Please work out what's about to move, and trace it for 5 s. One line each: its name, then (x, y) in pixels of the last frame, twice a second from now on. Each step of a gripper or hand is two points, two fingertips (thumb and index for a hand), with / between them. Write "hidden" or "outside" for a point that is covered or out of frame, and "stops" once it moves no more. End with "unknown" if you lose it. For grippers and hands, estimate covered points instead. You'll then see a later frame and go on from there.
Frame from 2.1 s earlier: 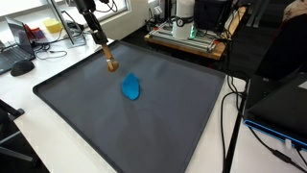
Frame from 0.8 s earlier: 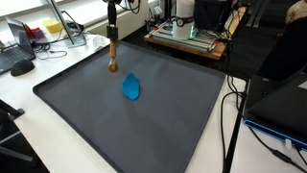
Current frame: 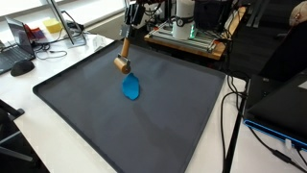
wooden hand roller: (123, 59) (121, 57) (122, 58) (129, 56) (141, 55) (142, 50) (145, 50) (149, 57) (147, 66) (140, 75) (132, 75)
human hand: outside outside outside outside outside outside outside outside outside (294, 27)/(272, 34) (282, 21)/(265, 27)
gripper: (127, 35)/(131, 35) (126, 32)/(131, 33) (127, 33)/(132, 34) (136, 29)/(144, 32) (151, 29)/(161, 34) (153, 23)/(163, 30) (154, 21)/(165, 29) (157, 29)/(168, 36) (156, 40)/(167, 46) (140, 47)/(153, 53) (122, 47)/(133, 53)

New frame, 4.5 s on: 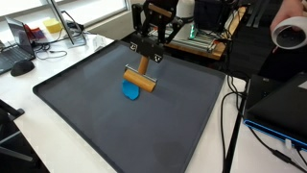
wooden hand roller: (141, 75) (132, 75) (123, 75) (119, 77) (122, 80) (126, 81) (127, 82) stops
human hand: (295, 28)/(272, 35) (283, 21)/(265, 27) (272, 14)/(258, 19) (266, 10)/(255, 14) (274, 10)/(262, 14) (280, 12)/(266, 15) (278, 17)/(266, 21) (277, 20)/(265, 25) (280, 22)/(268, 25) (286, 12)/(274, 16) outside
gripper: (141, 47)/(154, 53) (123, 47)/(134, 53) (109, 45)/(117, 50) (108, 48)/(115, 53) (115, 55)/(121, 60) (119, 60)/(125, 64) (121, 61)/(128, 65) stops

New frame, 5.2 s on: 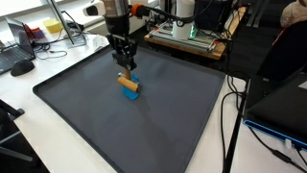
wooden hand roller: (129, 82) (133, 77) (138, 72) (141, 68) (132, 61) (131, 58) (116, 72) (110, 76) (113, 72) (117, 65) (111, 65)
gripper: (122, 60)/(129, 63) (123, 59)/(131, 62) (129, 56)/(137, 60) (131, 54)/(138, 57) (121, 45)/(127, 49) (116, 36)/(120, 38) (106, 45)/(107, 48) (104, 50)/(103, 55) (109, 44)/(109, 50) (107, 37)/(107, 43) (99, 41)/(97, 46)

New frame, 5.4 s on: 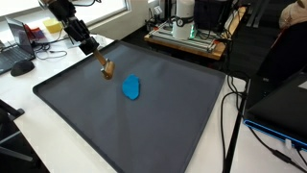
wooden hand roller: (106, 66) (106, 67) (108, 65) (110, 63) (108, 63) (109, 61) (115, 57) (121, 52) (123, 52) (123, 53) (128, 60)
gripper: (93, 45)/(90, 48) (94, 49)/(93, 50) (94, 47)/(93, 47) (99, 46)/(100, 45) (100, 47)/(100, 45) (104, 45)/(103, 43) (114, 40)/(114, 39) (121, 32)/(123, 31) (126, 28)/(130, 28) (127, 29)/(131, 29) (132, 35)/(138, 36)

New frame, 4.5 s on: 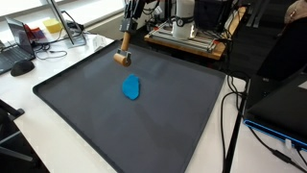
wooden hand roller: (123, 53) (129, 61) (135, 66) (139, 64) (142, 58) (140, 46) (140, 51) (138, 63) (139, 68) (141, 71) (145, 71)
gripper: (127, 29)/(131, 29) (133, 36)/(139, 37) (139, 44)/(146, 47) (146, 41)/(154, 45) (151, 32)/(159, 36) (151, 16)/(160, 23) (149, 23)/(159, 31) (145, 37)/(154, 44) (145, 43)/(154, 50) (142, 47)/(150, 53) (147, 43)/(156, 47)

